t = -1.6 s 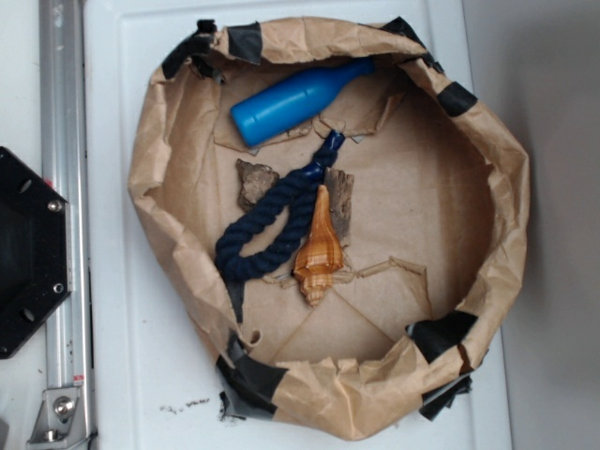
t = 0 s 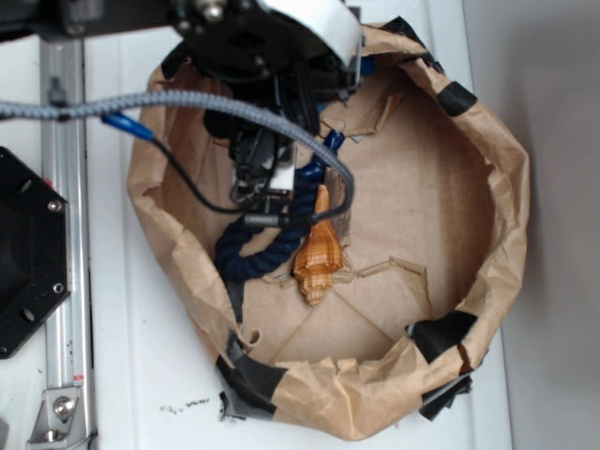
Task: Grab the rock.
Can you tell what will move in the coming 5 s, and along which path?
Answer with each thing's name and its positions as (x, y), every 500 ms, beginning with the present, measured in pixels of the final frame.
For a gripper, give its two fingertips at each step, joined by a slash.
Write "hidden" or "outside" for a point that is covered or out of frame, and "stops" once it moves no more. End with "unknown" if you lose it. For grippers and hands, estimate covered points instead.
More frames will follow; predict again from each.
black robot gripper: (237, 138)/(314, 145) (239, 158)/(308, 151) (232, 186)/(296, 155) (228, 190)/(288, 153) (227, 190)/(281, 149) (230, 192)/(280, 150) (236, 195)/(283, 156) (240, 194)/(283, 158) (304, 191)/(353, 154) (356, 189)/(414, 151) (293, 179)/(352, 140)

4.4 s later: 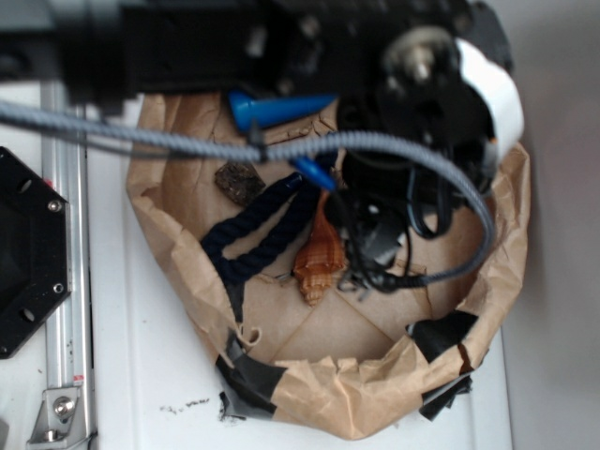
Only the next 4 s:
dark blue rope: (269, 220) (269, 220) (269, 220) (269, 220) (269, 220) (269, 220) (272, 218) (276, 217) (291, 217)
blue plastic bottle: (296, 99) (296, 99) (296, 99) (294, 97) (289, 93) (285, 89) stops
piece of wood: (340, 209) (340, 209) (340, 209) (340, 209) (341, 209) (341, 209) (343, 209) (346, 210) (355, 211)
black robot gripper: (368, 191)/(427, 153) (306, 181)/(365, 142) (243, 171)/(303, 131) (219, 169)/(279, 129) (221, 173)/(279, 134) (222, 177)/(279, 138) (231, 178)/(281, 143) (246, 173)/(280, 147) (278, 175)/(305, 155)

